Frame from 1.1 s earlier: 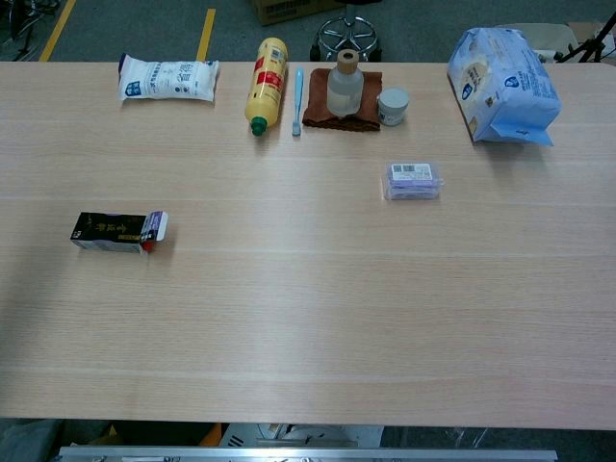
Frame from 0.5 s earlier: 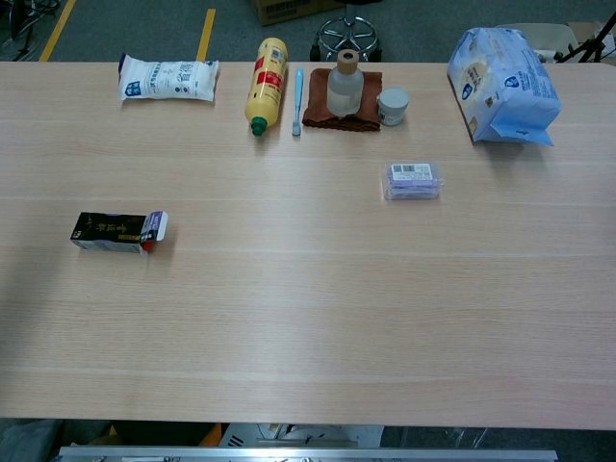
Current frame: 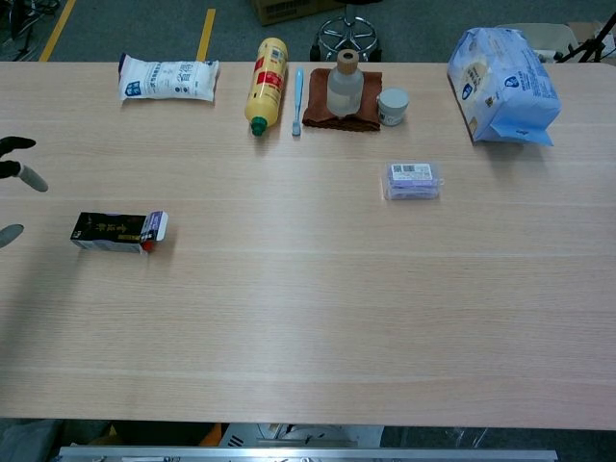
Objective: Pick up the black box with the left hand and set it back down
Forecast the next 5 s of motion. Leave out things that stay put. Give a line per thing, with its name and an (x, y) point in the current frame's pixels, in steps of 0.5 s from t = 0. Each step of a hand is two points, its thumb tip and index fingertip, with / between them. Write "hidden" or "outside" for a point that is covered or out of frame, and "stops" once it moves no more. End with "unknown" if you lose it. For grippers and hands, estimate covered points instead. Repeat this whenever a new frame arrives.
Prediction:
left robot hand: (21, 227)/(45, 189) (49, 245)/(77, 186) (67, 252)/(95, 185) (80, 253)/(105, 190) (85, 250)/(107, 193) (85, 248)/(103, 208) (91, 247)/(109, 211) (94, 245)/(109, 212) (92, 245)/(106, 213) (91, 244)/(106, 212) (86, 238)/(105, 206)

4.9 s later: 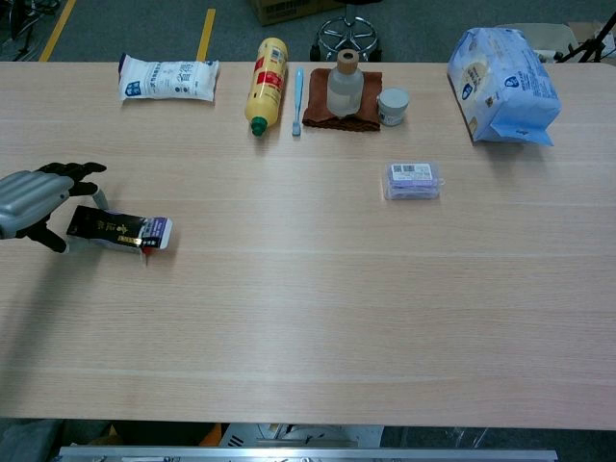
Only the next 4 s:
black cardboard box: (117, 230) (110, 218) (105, 193) (100, 165) (86, 178) (86, 214) (101, 235) stops
black bottle with red cap: (123, 238) hidden hidden (155, 197) stops
left robot hand: (89, 242)/(106, 210) (77, 222)/(101, 191) (67, 191)/(96, 163) (58, 161)/(88, 135) (51, 184)/(74, 150) (51, 223)/(69, 184) (50, 225)/(70, 168) (40, 203)/(55, 138) outside

